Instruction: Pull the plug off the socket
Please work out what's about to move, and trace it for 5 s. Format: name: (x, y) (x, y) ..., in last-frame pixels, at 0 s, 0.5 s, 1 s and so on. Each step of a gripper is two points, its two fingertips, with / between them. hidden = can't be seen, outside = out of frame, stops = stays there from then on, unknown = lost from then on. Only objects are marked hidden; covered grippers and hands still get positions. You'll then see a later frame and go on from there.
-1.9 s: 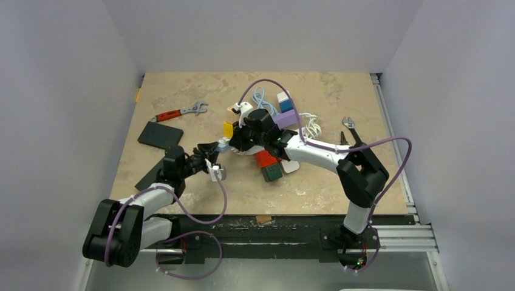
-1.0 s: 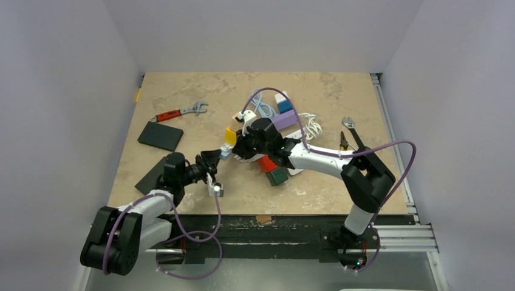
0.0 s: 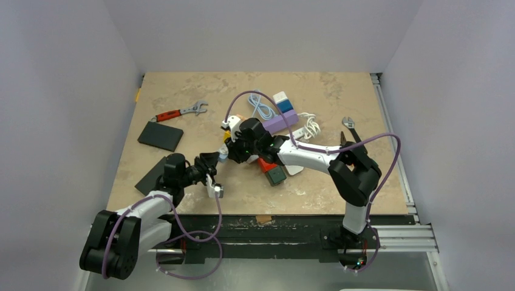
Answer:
light blue power strip: (237, 141) (237, 141) (238, 142) (242, 142) (236, 147) (228, 142) (224, 137) stops
yellow and peach cube adapters: (233, 128) (233, 129) (237, 130) (242, 131) (229, 132) (222, 126) (219, 120) (219, 120) (219, 120) hidden hidden
red and green cube adapters: (271, 170) (270, 173) (273, 174) (276, 175) (280, 171) (286, 174) (290, 180) (287, 183) stops
pink and white cube adapters: (291, 161) (290, 164) (292, 164) (295, 164) hidden hidden (308, 159) hidden hidden hidden (304, 166)
long white power strip: (277, 143) (277, 147) (278, 147) (280, 148) (286, 144) (290, 147) (291, 151) (289, 154) stops
white plug with short bundled cord: (234, 154) (233, 156) (237, 157) (241, 157) (245, 147) (248, 153) (247, 164) (244, 174) (242, 181) stops
white plug with coiled cord: (310, 127) (308, 130) (310, 130) (313, 130) (319, 129) (322, 130) (322, 133) (319, 135) stops
robot's left gripper: (219, 156)/(219, 159) (218, 156)/(218, 159) (221, 156)/(220, 160) (224, 153)/(223, 157) (217, 158)/(217, 162) (207, 166)/(207, 166) (205, 140)/(206, 157) (206, 139)/(210, 163) (230, 132)/(235, 156) (228, 130)/(240, 148) (226, 135)/(240, 151)
robot's right gripper: (228, 156)/(230, 154) (230, 154)/(230, 153) (234, 154)/(234, 153) (239, 151)/(239, 151) (243, 149)/(243, 149) (245, 142)/(245, 142) (241, 171)/(241, 170) (235, 176)/(252, 163) (264, 181)/(283, 171) (270, 179)/(290, 171) (270, 181)/(284, 175)

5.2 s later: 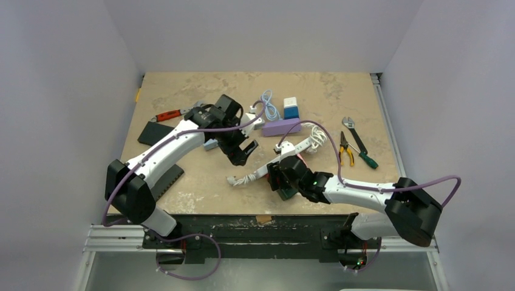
red and green cube adapters: (282, 185) (282, 184) (278, 179) (276, 176) (274, 175) (273, 172) (272, 169) (274, 174) (279, 192) (269, 196) (266, 194)
pink and white cube adapters: (303, 166) hidden (295, 167) (294, 167) (293, 166) (292, 164) (292, 160) (291, 159) (288, 155) stops
long white power strip: (286, 157) (284, 156) (275, 153) (272, 151) (270, 149) (268, 146) (267, 145) (267, 144) stops
white plug with short bundled cord: (239, 180) (237, 181) (231, 170) (228, 164) (226, 161) (224, 159) (224, 160) (225, 159) (225, 157) stops
purple power strip: (282, 127) (281, 127) (280, 126) (279, 126) (279, 126) (277, 125) (277, 124) (276, 123) (274, 121) stops
blue and white cube adapters: (291, 108) (291, 109) (290, 108) (290, 108) (289, 107) (288, 107) (287, 106) (286, 105) (283, 102) stops
white plug with coiled cord: (316, 137) (315, 137) (314, 135) (314, 135) (313, 134) (311, 132) (311, 131) (311, 130) (307, 128) stops
light blue coiled cable: (269, 105) (268, 105) (267, 105) (267, 104) (267, 104) (266, 103) (265, 103) (264, 102) (262, 100) stops
robot's left gripper: (234, 148)/(245, 164) (244, 154)/(255, 172) (252, 156)/(260, 174) (251, 158)/(258, 177) (248, 151)/(256, 169) (251, 153)/(256, 163) (251, 154)/(253, 159) (252, 154)/(254, 159) (247, 151)/(250, 156) stops
robot's right gripper: (269, 180)/(281, 174) (267, 180)/(279, 174) (265, 173)/(277, 168) (262, 170)/(274, 166) (262, 168)/(273, 164) (259, 165)/(270, 161) (259, 162)/(270, 158) (261, 163)/(272, 159) (268, 191)/(279, 187) (258, 192)/(268, 187) (250, 187)/(269, 178)

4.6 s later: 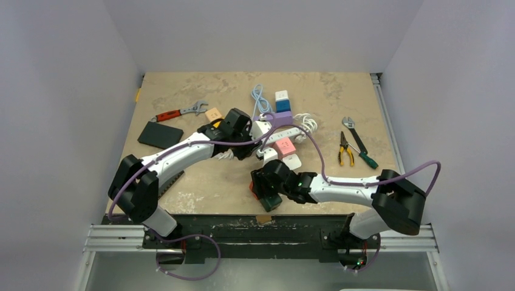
pink and white cube adapters: (288, 154) (288, 152) (284, 153) (284, 154) (284, 156) (285, 161) (291, 183) stops
long white power strip: (268, 141) (266, 141) (263, 141) (263, 141) (262, 141) (261, 141) (259, 135) (257, 138) (258, 145) stops
white plug with short bundled cord: (224, 155) (220, 156) (220, 156) (218, 156) (218, 156) (217, 155) (216, 152) (214, 157) (216, 168) (219, 172) (220, 173)
purple power strip: (273, 120) (272, 119) (271, 118) (271, 117) (270, 117) (267, 117) (262, 111) stops
blue and white cube adapters: (282, 101) (281, 100) (281, 100) (280, 100) (280, 100) (279, 99) (271, 93) stops
white plug with coiled cord: (306, 126) (303, 125) (303, 125) (301, 125) (301, 124) (299, 123) (294, 116) (294, 117) (294, 120) hidden (291, 123)
light blue coiled cable: (261, 99) (260, 98) (260, 98) (259, 97) (259, 96) (258, 95) (250, 92) stops
robot's left gripper: (247, 149)/(250, 154) (244, 150)/(247, 154) (244, 150)/(247, 154) (243, 150)/(246, 154) (242, 150)/(245, 155) (240, 149)/(243, 153) (238, 145)/(242, 149) (238, 149)/(242, 154) (238, 164)/(241, 168) (240, 158)/(247, 168) (250, 146)/(257, 156)
robot's right gripper: (254, 189)/(265, 184) (251, 182)/(271, 173) (271, 152)/(292, 146) (269, 155)/(289, 149) (267, 155)/(281, 150) (272, 161)/(283, 157) (278, 182)/(292, 178) (276, 151)/(297, 147) (288, 138)/(307, 138) (280, 133)/(297, 134) (286, 129)/(288, 129)

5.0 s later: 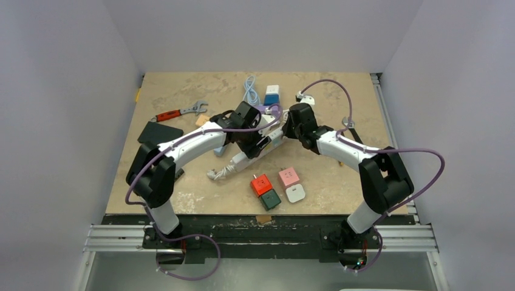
yellow and peach cube adapters: (208, 124) (208, 124) (208, 124) hidden (209, 124) (209, 124) (209, 124) (209, 123) (210, 122) hidden (222, 121)
long white power strip: (259, 148) (259, 156) (259, 156) (259, 156) (259, 156) (260, 157) (258, 157) (255, 154) (235, 166) (202, 152) (182, 143)
white plug with short bundled cord: (220, 173) (218, 172) (218, 172) (218, 172) (218, 172) (218, 174) (214, 176) (206, 176) (185, 189) (165, 187) (164, 189)
purple power strip: (262, 112) (263, 116) (263, 116) (263, 116) (263, 116) hidden hidden (270, 119) (280, 123) (292, 126) (291, 126)
blue and white cube adapters: (272, 95) (275, 101) (275, 101) (275, 101) (276, 102) (277, 104) (278, 104) (278, 103) (287, 102) (296, 106) (296, 106)
white plug with coiled cord: (291, 123) (292, 129) (292, 129) (292, 129) (292, 129) hidden hidden (299, 132) (314, 134) (327, 137) (328, 137)
light blue coiled cable: (250, 92) (254, 92) (254, 92) (254, 92) (255, 93) (256, 94) (257, 95) (259, 96) (265, 100) (276, 105) (276, 105)
robot's left gripper: (251, 146)/(258, 155) (257, 145)/(265, 155) (244, 130)/(256, 149) (256, 141)/(267, 158) (265, 144)/(274, 157) (271, 153)/(274, 156) (268, 150)/(272, 154) (259, 151)/(262, 155) (240, 164)/(242, 168) (211, 151)/(215, 154) (183, 137)/(188, 137)
robot's right gripper: (286, 129)/(288, 129) (284, 135)/(288, 135) (283, 136)/(287, 136) (283, 136)/(287, 136) (284, 137)/(288, 138) (282, 140)/(286, 140) (286, 140)/(290, 140) (293, 134)/(297, 135) (310, 131)/(314, 133) (319, 135)/(329, 139) (320, 128)/(336, 137)

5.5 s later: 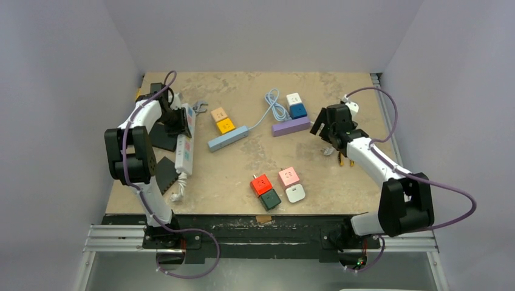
red and green cube adapters: (266, 192) (266, 192) (266, 192) (266, 192) (265, 191) (261, 173) (257, 166) (256, 166) (256, 166) (253, 165) (244, 173)
robot's left gripper: (186, 138)/(191, 137) (177, 139)/(196, 136) (172, 122)/(192, 122) (173, 130)/(192, 132) (172, 131)/(192, 134) (172, 133)/(192, 137) (177, 140)/(196, 144) (220, 161)/(236, 174) (246, 167)/(263, 179) (246, 166)/(255, 175) (237, 168)/(241, 181)
robot's right gripper: (315, 129)/(333, 137) (288, 141)/(309, 144) (257, 164)/(280, 157) (248, 181)/(267, 167) (253, 192)/(262, 186) (250, 167)/(263, 167) (244, 154)/(264, 163) (280, 117)/(298, 131) (303, 120)/(323, 133) (304, 117)/(323, 128) (279, 133)/(294, 132)

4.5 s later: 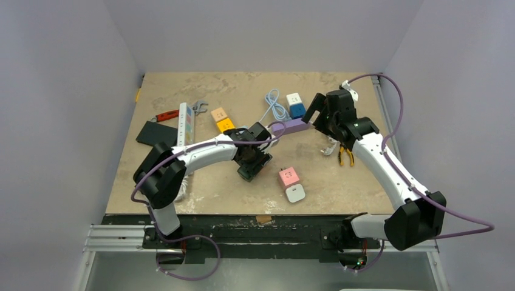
red and green cube adapters: (253, 165) (244, 174) (236, 177) (230, 179) (228, 177) (226, 175) (233, 176) (230, 166) (223, 158) stops
robot's left gripper: (245, 167)/(255, 175) (236, 169)/(240, 182) (227, 176)/(227, 190) (226, 174)/(226, 189) (225, 172)/(225, 187) (223, 169)/(223, 184) (215, 150)/(220, 178) (198, 162)/(210, 188) (205, 144)/(219, 169) (213, 143)/(220, 160) (211, 144)/(215, 160)
robot's right gripper: (303, 116)/(323, 128) (277, 135)/(292, 133) (256, 167)/(256, 146) (246, 182)/(243, 158) (235, 186)/(236, 163) (234, 183)/(234, 168) (237, 184)/(238, 170) (232, 170)/(237, 158) (227, 161)/(231, 151) (226, 160)/(229, 150) (228, 178)/(232, 157)

